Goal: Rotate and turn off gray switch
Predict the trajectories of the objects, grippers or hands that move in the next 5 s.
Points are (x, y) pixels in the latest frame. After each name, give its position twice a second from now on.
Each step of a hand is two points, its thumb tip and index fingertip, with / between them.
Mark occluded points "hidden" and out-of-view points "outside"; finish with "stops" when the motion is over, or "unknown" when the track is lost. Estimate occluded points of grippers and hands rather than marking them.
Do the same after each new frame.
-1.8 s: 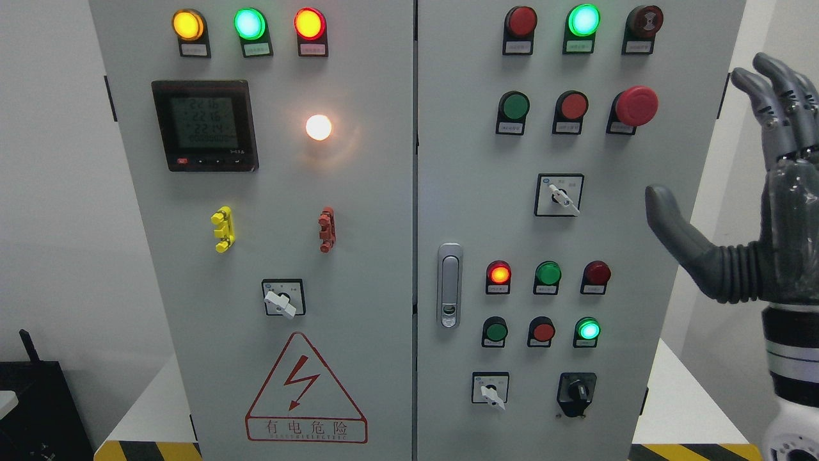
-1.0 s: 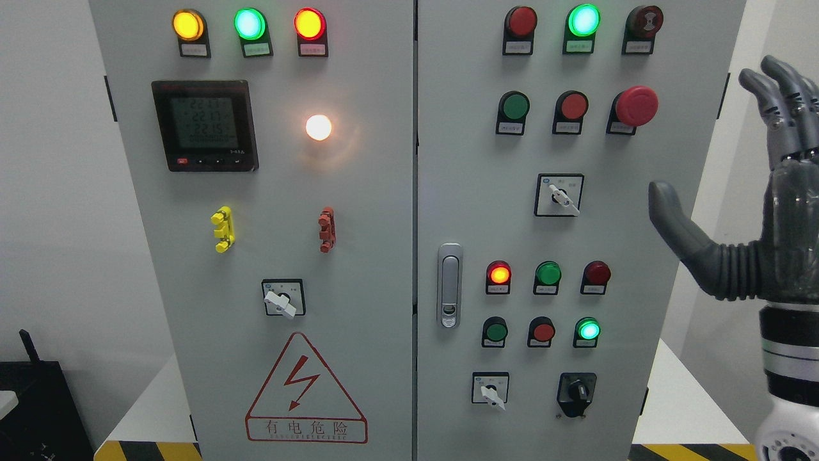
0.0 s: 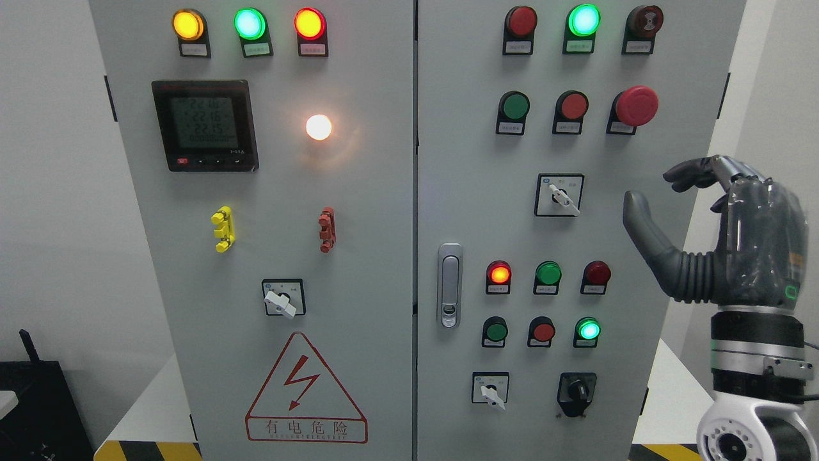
gray robot hand: (632, 196)/(665, 175) (607, 207)/(637, 209) (584, 216)/(615, 219) (573, 213)/(603, 215) (567, 207)/(598, 210) (562, 206)/(595, 206) (555, 206)/(590, 204) (552, 206)/(587, 205) (552, 205)/(585, 205) stops

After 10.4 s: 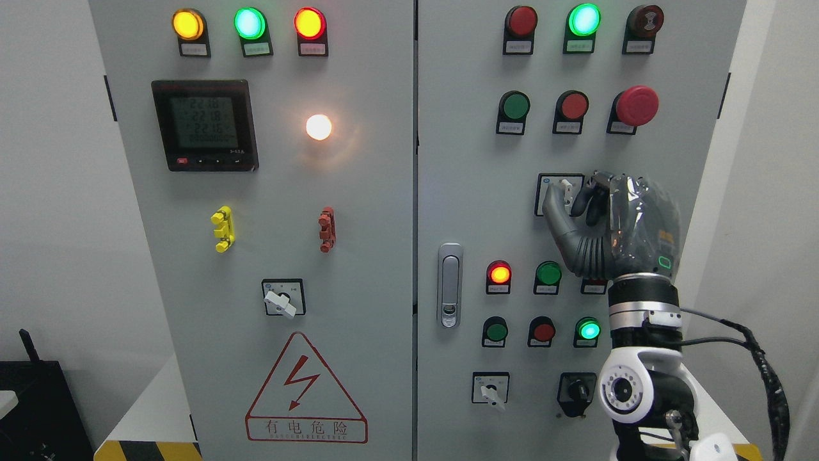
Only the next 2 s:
gray robot hand: (553, 187)/(573, 214) (562, 190)/(583, 211) (572, 193)/(592, 207) (569, 232)/(591, 202) (561, 268)/(608, 188)

